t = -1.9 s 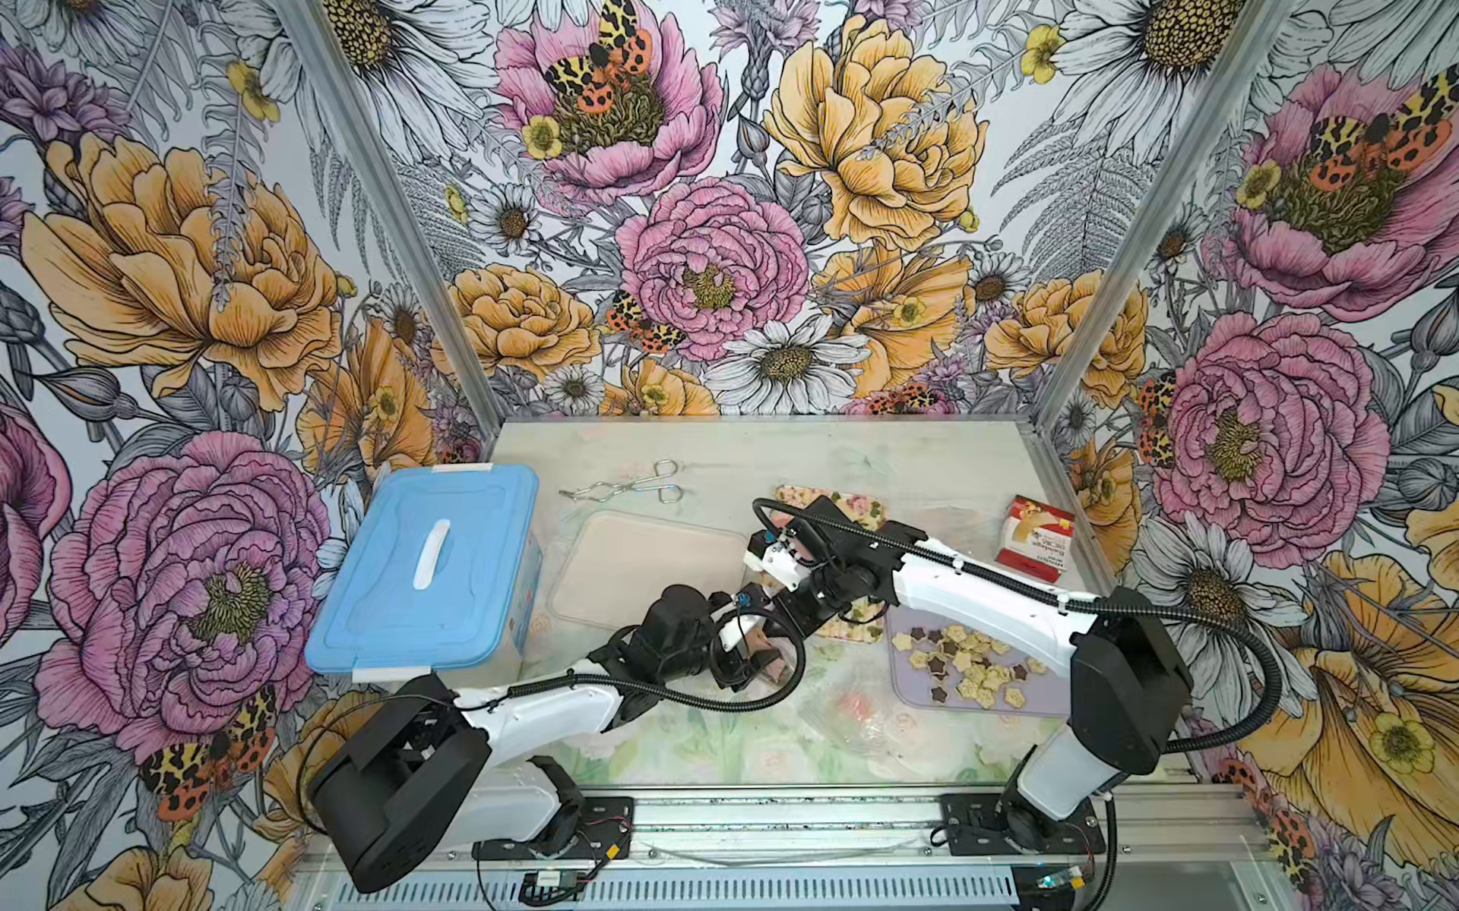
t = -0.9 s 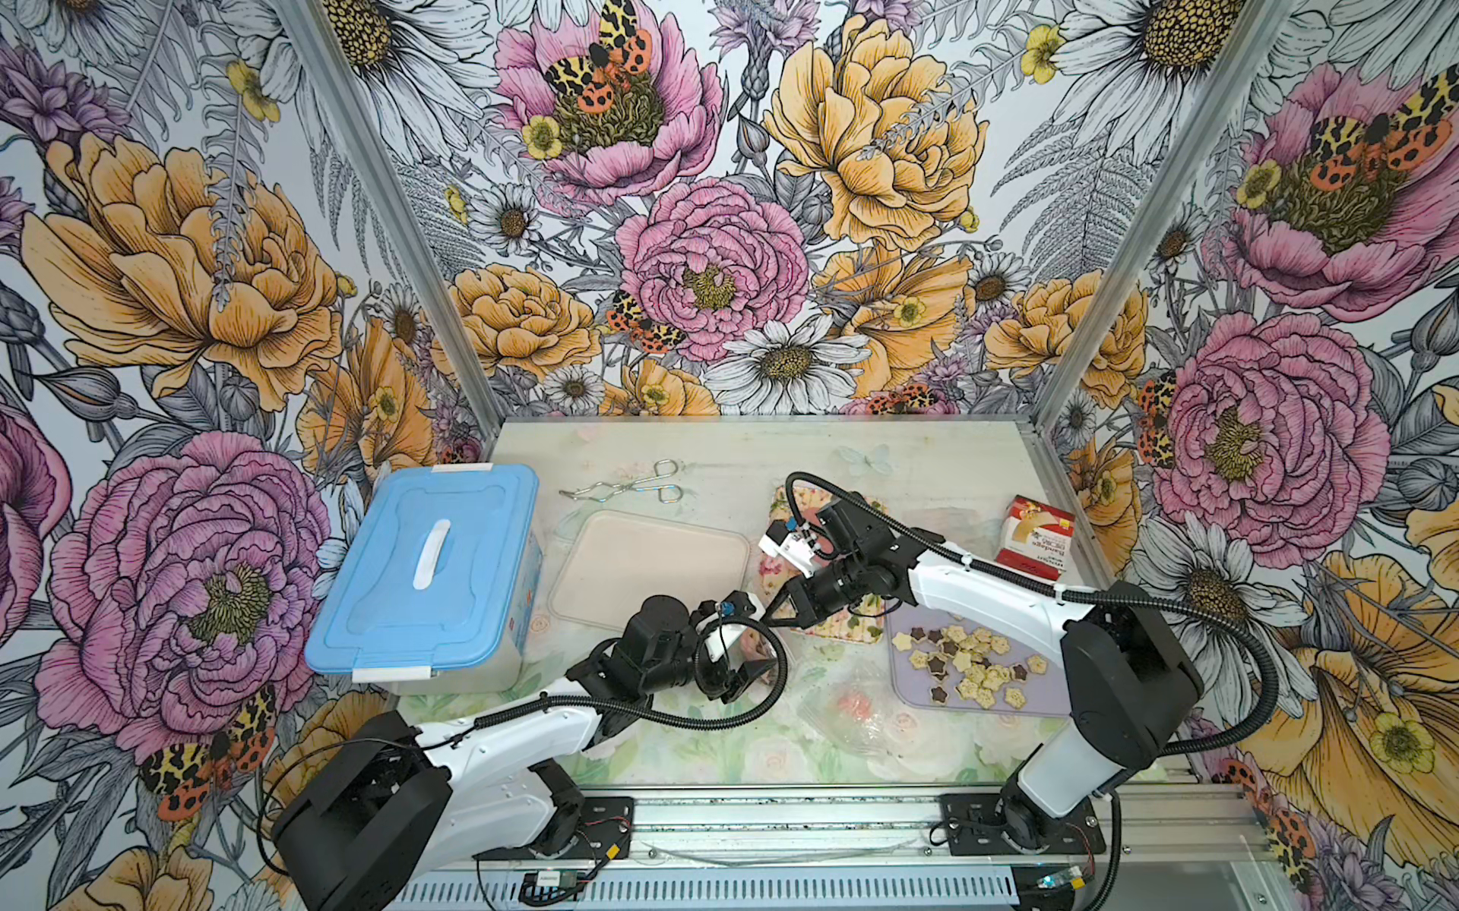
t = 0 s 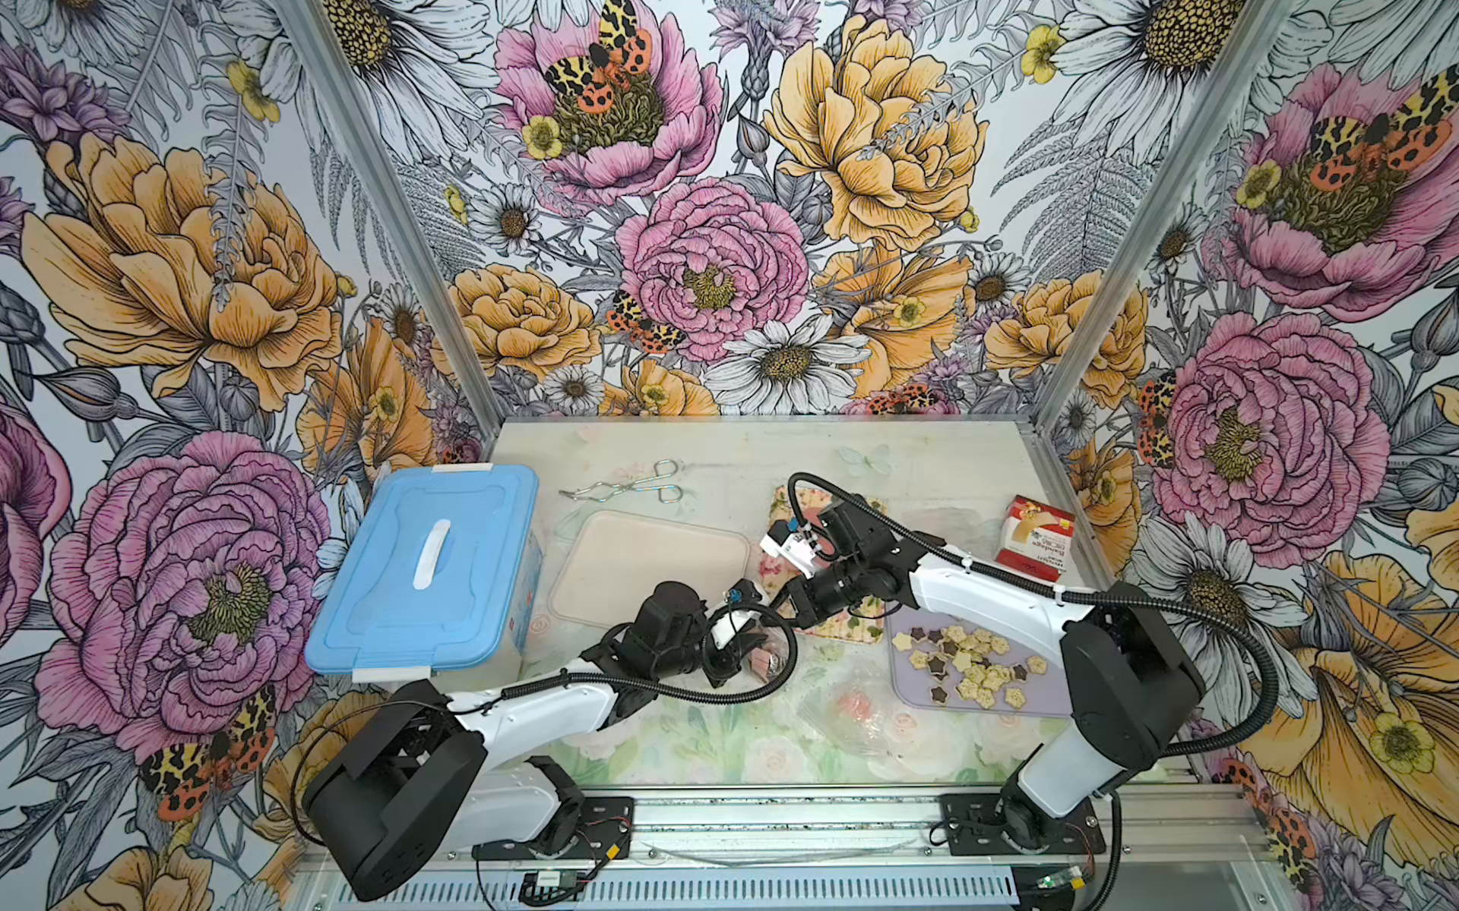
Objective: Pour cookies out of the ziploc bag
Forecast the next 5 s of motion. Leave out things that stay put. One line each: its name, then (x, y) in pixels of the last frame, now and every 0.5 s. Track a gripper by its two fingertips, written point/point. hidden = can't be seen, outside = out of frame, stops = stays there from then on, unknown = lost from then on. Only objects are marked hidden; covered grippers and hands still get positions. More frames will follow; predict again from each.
robot's right gripper: (763, 621)/(763, 620) (764, 618)/(768, 617) (812, 574)/(824, 573) (769, 613)/(787, 606) (750, 624)/(766, 616) (751, 624)/(752, 624) (767, 611)/(768, 610) (760, 615)/(772, 608) (749, 638)/(764, 628) (750, 640)/(751, 640) (771, 627)/(772, 627)

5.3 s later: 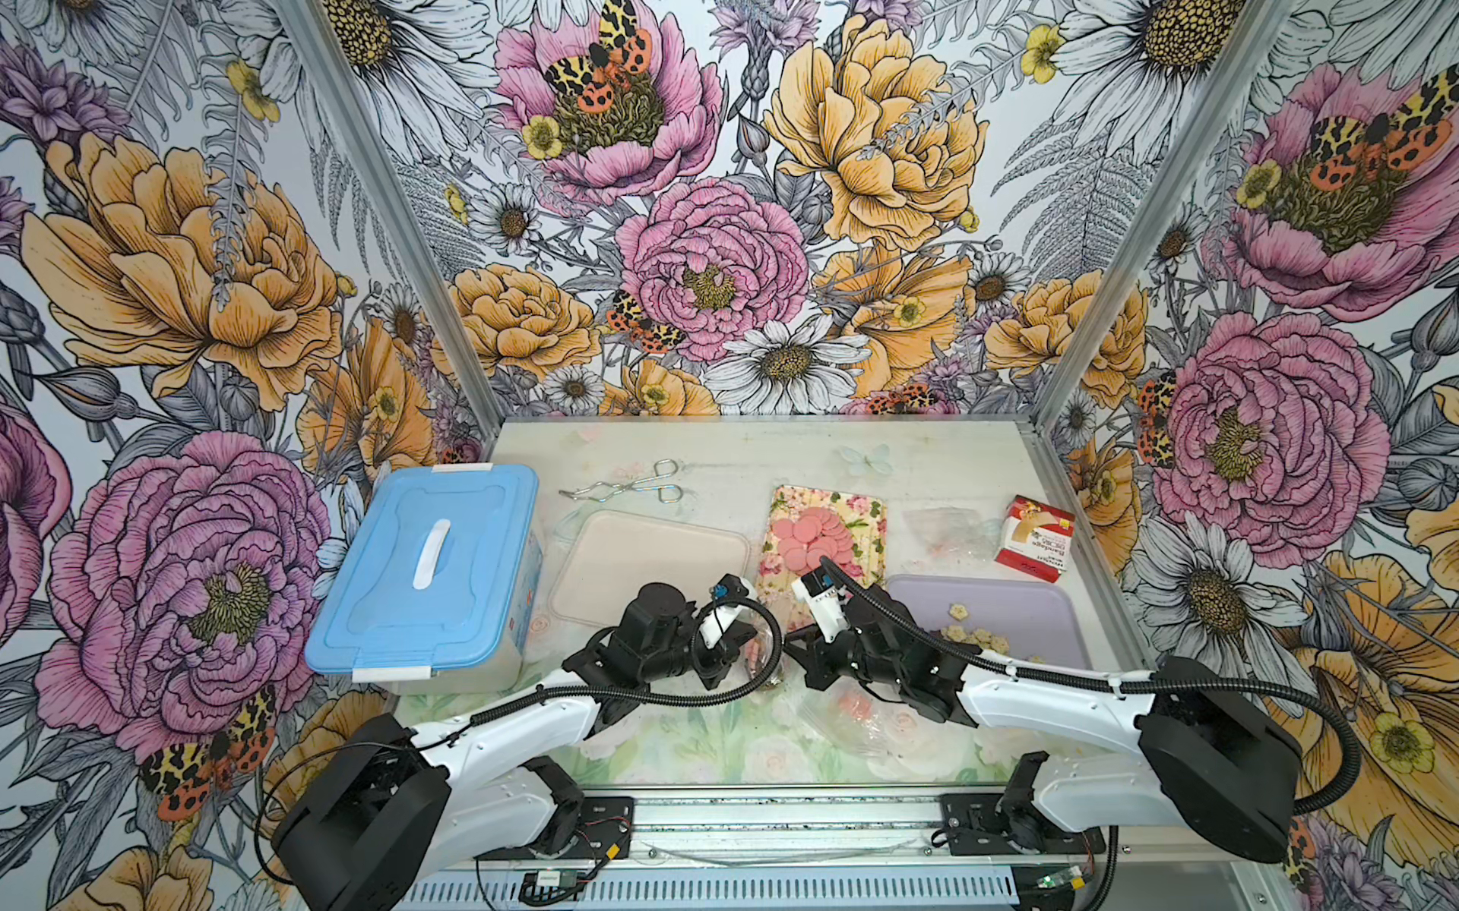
robot's left gripper: (755, 631)/(755, 632) (750, 627)/(750, 627) (753, 621)/(753, 622) (737, 611)/(738, 611) (728, 606)/(729, 606) (754, 620)/(754, 620) stops
robot's right gripper: (780, 641)/(780, 640) (781, 645)/(782, 645) (788, 641)/(789, 641) (781, 634)/(781, 633) (790, 635)/(791, 635) (761, 657)/(776, 641) (757, 645)/(771, 632) (761, 634)/(763, 632) (775, 631)/(776, 630) (790, 630)/(791, 630) (806, 628)/(806, 627)

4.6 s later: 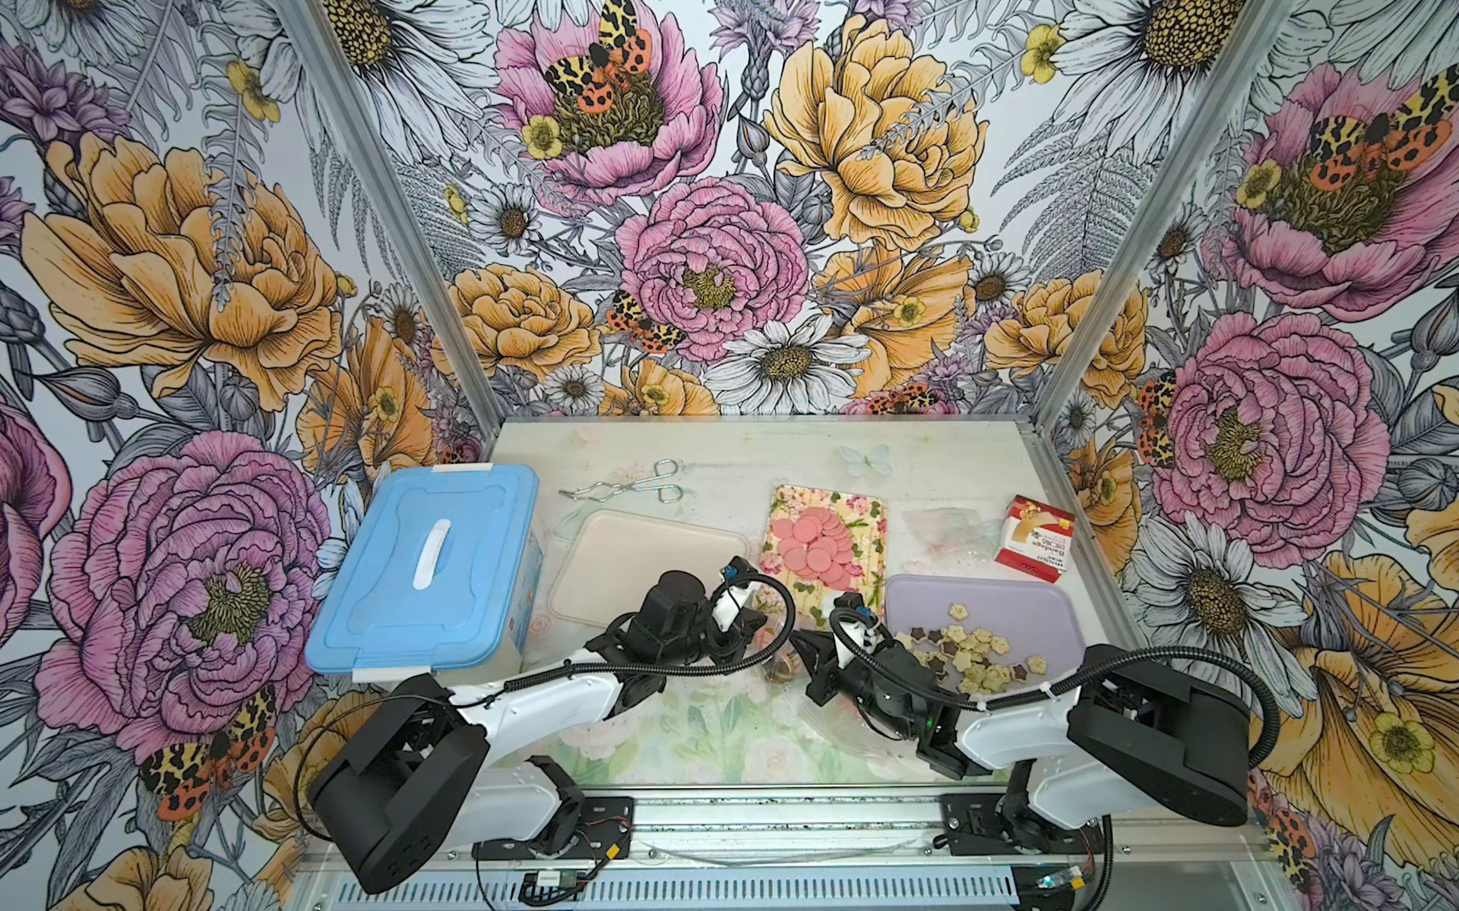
clear ziploc bag of cookies: (773, 640) (782, 640) (773, 640) (735, 606) (698, 589) (662, 579) stops
robot's left gripper: (762, 618)/(763, 618) (757, 615)/(758, 615) (755, 613)/(755, 614) (724, 582)/(724, 583) (651, 571)/(651, 571) (641, 558)/(641, 558) (624, 550)/(643, 547) (607, 560)/(637, 552) stops
robot's right gripper: (792, 631)/(793, 630) (806, 627)/(807, 627) (807, 632)/(817, 627) (802, 603)/(827, 589) (777, 590)/(815, 573) (729, 555)/(774, 533) (708, 580)/(743, 555) (677, 587)/(707, 564) (678, 602)/(699, 586) (670, 603)/(686, 588) (674, 601)/(674, 601)

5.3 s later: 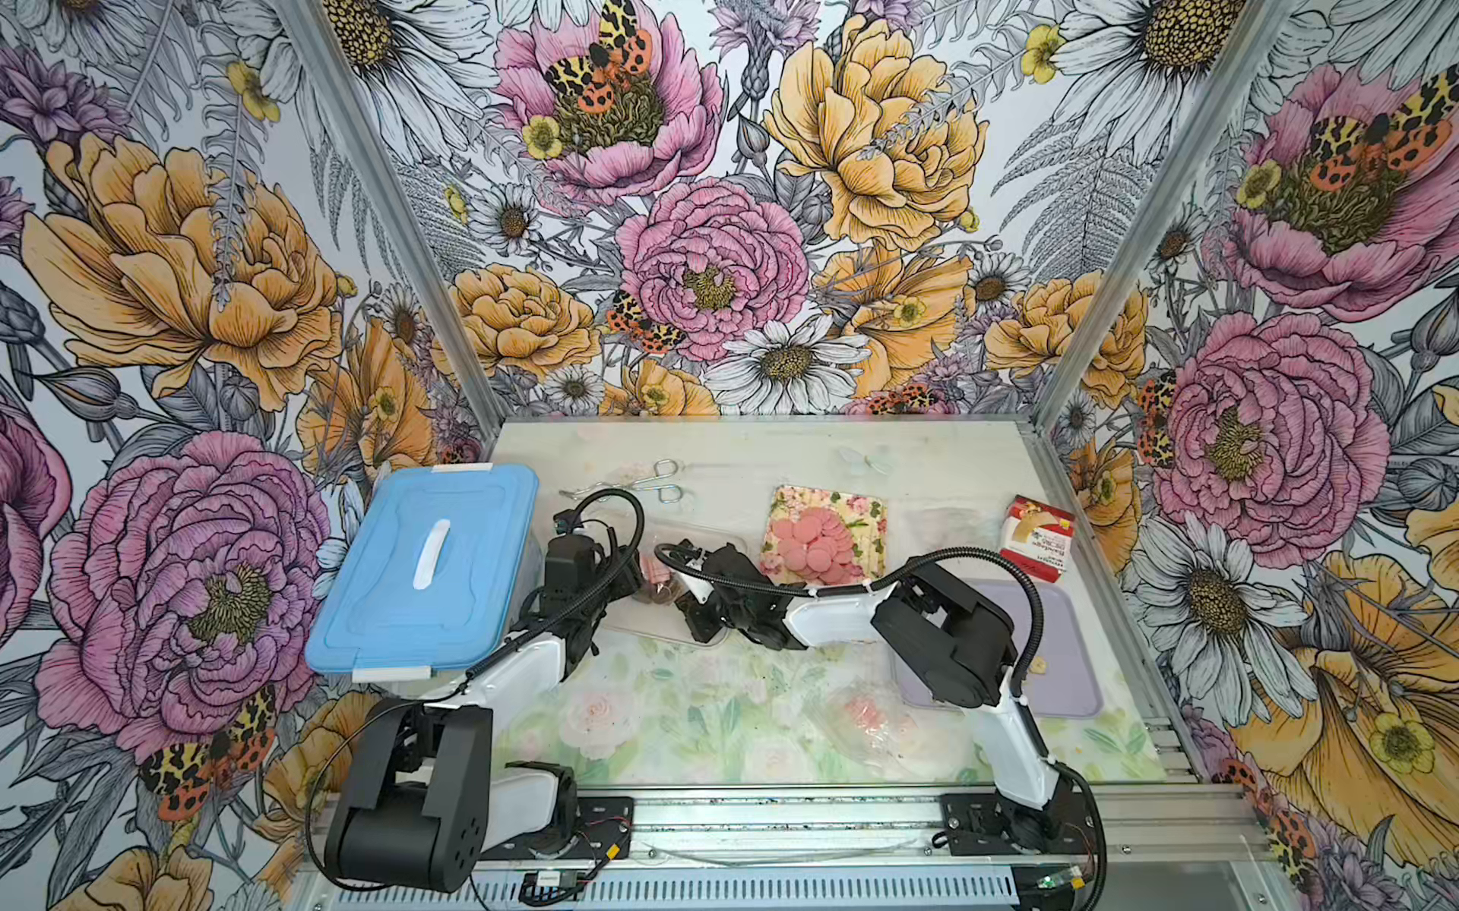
clear ziploc bag of cookies: (657, 576) (677, 572) (696, 572) (709, 572) (711, 572) (711, 572) (710, 572) (705, 569) (693, 569) (684, 571) (675, 572)
robot's left gripper: (602, 565)/(635, 552) (618, 562)/(648, 554) (669, 579)/(698, 579) (683, 593)/(710, 596) (686, 602)/(710, 605) (693, 600)/(706, 602) (698, 601)/(698, 601) (683, 581)/(683, 581) (669, 569)/(670, 569) (666, 567)/(666, 567) (632, 561)/(633, 561)
robot's right gripper: (679, 600)/(680, 599) (706, 566)/(707, 566) (721, 558)/(722, 558) (731, 552)/(731, 552) (729, 553)/(729, 552) (727, 552)/(728, 552) (725, 552)/(726, 551) (723, 557)/(723, 557) (712, 550)/(713, 550) (709, 554)/(709, 554) (692, 547)/(692, 546)

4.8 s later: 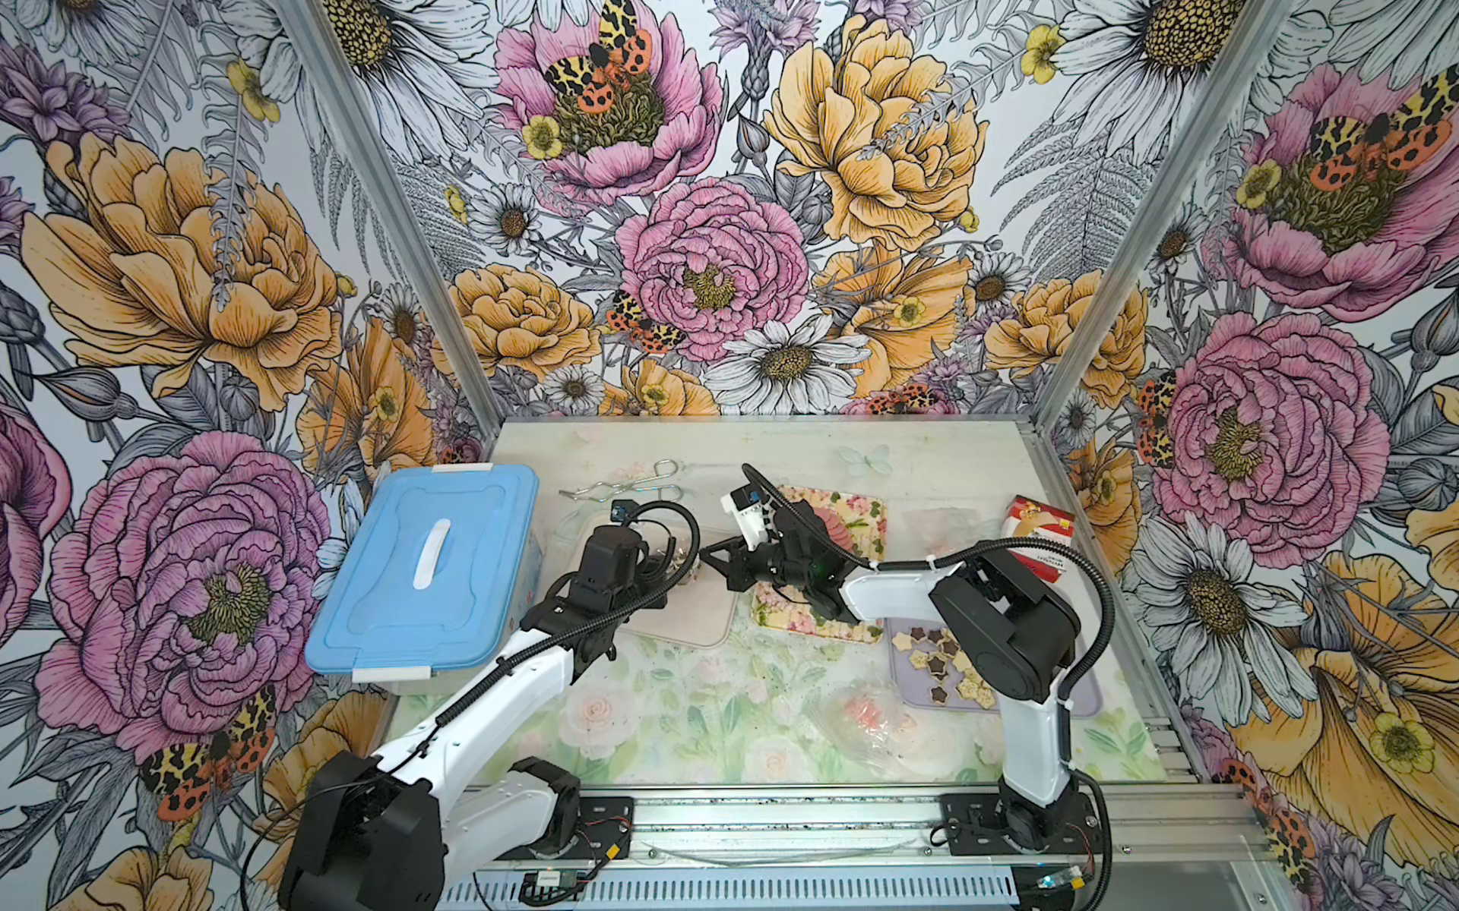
robot's left gripper: (649, 563)/(650, 563) (623, 555)/(623, 555) (624, 553)/(624, 552) (629, 552)/(630, 552) (623, 554)/(674, 557) (633, 557)/(684, 560) (648, 550)/(674, 550) (658, 547)/(675, 548) (608, 543)/(654, 534) (634, 553)/(674, 530) (646, 552)/(676, 525)

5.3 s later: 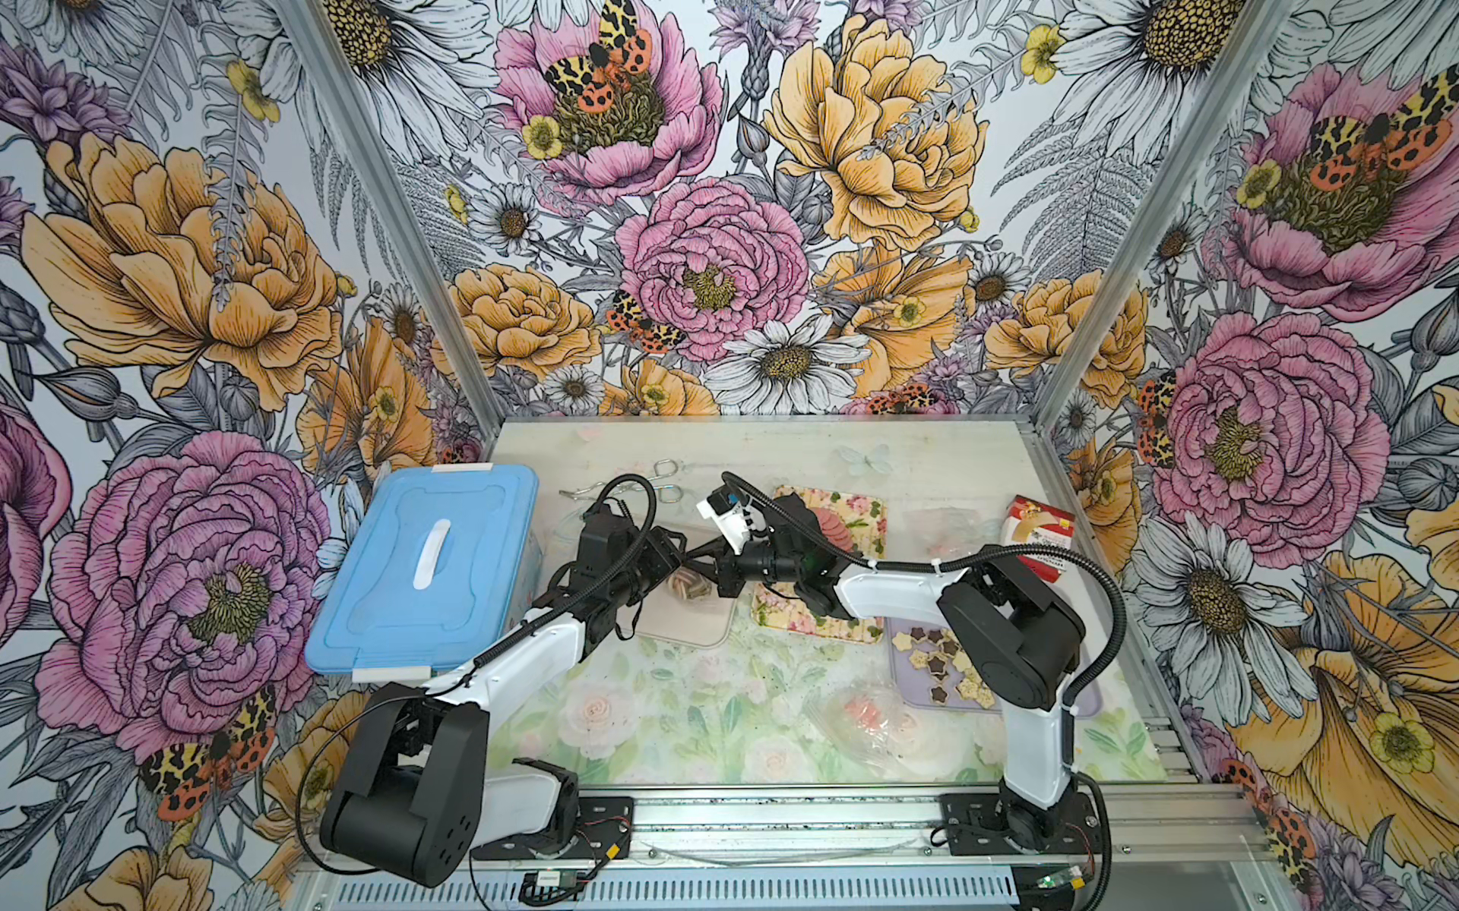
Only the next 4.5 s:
clear ziploc bag of cookies: (691, 578) (686, 580) (669, 574) (650, 566) (660, 566) (674, 565) (682, 566) (684, 571) (684, 576) (677, 583)
robot's left gripper: (658, 563)/(685, 540) (672, 552)/(676, 548) (662, 546)/(663, 545) (652, 536)/(653, 536) (656, 534)/(657, 534) (681, 537)/(682, 537) (676, 530)/(676, 530) (663, 530)/(664, 530) (668, 533)/(669, 533) (652, 527)/(653, 527)
robot's right gripper: (682, 557)/(682, 557) (682, 559)/(683, 559) (684, 562)/(694, 550) (701, 569)/(716, 556) (683, 582)/(698, 568) (681, 571)/(698, 559) stops

